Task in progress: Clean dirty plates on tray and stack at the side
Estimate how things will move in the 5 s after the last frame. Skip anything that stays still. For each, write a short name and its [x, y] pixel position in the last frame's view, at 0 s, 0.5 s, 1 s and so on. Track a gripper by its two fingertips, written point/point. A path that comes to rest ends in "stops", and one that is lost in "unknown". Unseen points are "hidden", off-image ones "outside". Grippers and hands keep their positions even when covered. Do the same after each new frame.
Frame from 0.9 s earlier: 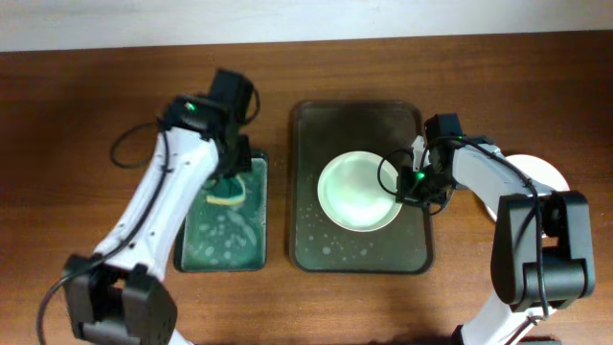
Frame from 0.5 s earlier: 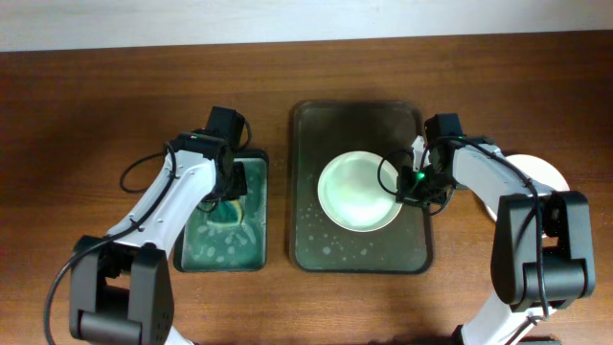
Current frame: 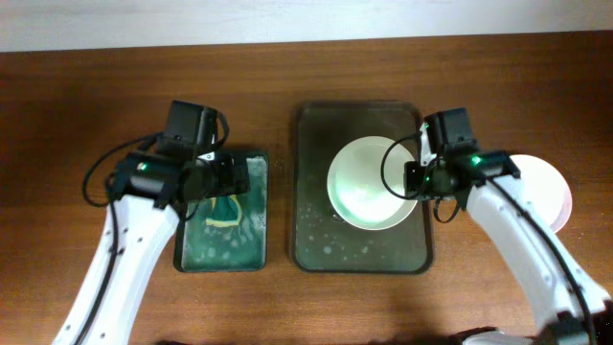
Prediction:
white plate: [374, 183] [371, 190] [373, 178] [374, 175] [374, 175] [374, 175] [372, 175] [367, 175] [402, 177] [481, 189] [529, 196]
robot's right gripper: [418, 183]/[418, 182] [413, 183]/[413, 183] [414, 173]/[415, 173] [412, 171]/[413, 171] [412, 171]/[413, 171] [412, 171]/[413, 171] [413, 171]/[413, 171] [400, 170]/[400, 170] [433, 172]/[433, 172] [557, 214]/[557, 214] [517, 185]/[534, 211]

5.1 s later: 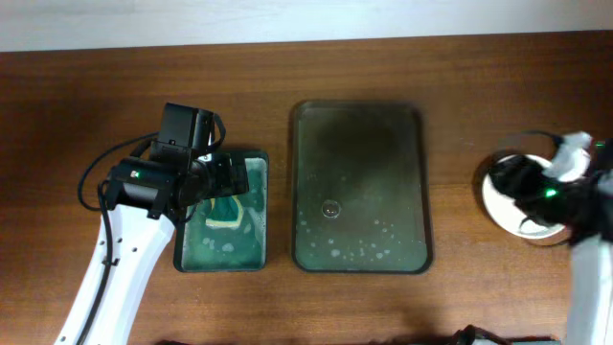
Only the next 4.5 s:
robot's left gripper: [189, 178]/[241, 170] [189, 178]/[241, 170] [189, 178]/[241, 171] [189, 178]/[241, 170] [189, 178]/[241, 170] [170, 159]/[225, 150] [143, 209]/[196, 199] [147, 224]/[196, 213] stops
robot's right gripper: [487, 169]/[511, 189] [385, 193]/[429, 179] [420, 212]/[471, 204] [432, 204]/[481, 202] [429, 208]/[477, 206] stops

